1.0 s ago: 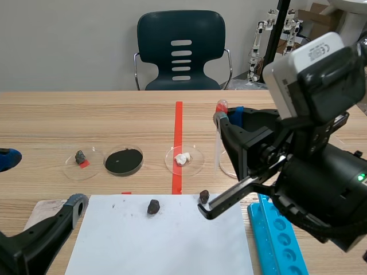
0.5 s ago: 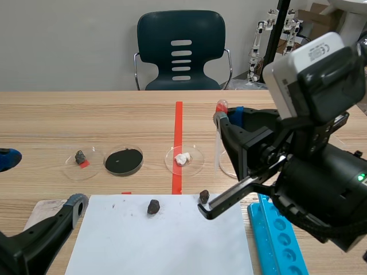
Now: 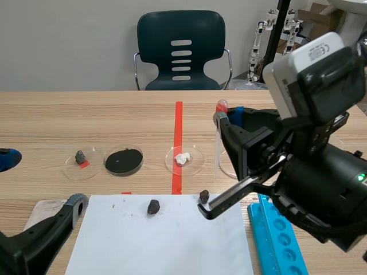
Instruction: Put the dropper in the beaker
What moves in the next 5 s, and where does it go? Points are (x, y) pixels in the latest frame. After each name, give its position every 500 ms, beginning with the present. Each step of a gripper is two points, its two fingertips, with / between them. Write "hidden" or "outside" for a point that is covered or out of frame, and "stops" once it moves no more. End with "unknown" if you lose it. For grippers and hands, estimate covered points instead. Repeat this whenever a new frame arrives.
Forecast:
clear plastic dropper with red band: (219, 133) (244, 129) (314, 98) hidden hidden (362, 101) (342, 88) (333, 101) (332, 119) (331, 127) (324, 132)
robot's right gripper: (223, 116)/(224, 115) (247, 110)/(249, 109) (322, 76)/(324, 76) outside outside outside (361, 64)/(362, 64) (348, 81)/(350, 81) (343, 101)/(344, 101) (351, 107)/(352, 107) (333, 110)/(334, 110)

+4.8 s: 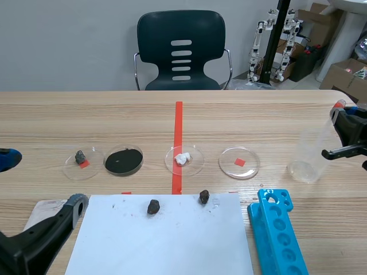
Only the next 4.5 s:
clear plastic dropper with red band: (325, 131) (323, 135) (323, 139) stops
robot's right gripper: (339, 110)/(340, 110) (338, 116)/(338, 115) (338, 119)/(339, 118) (321, 124)/(354, 118) (319, 125)/(356, 118) stops

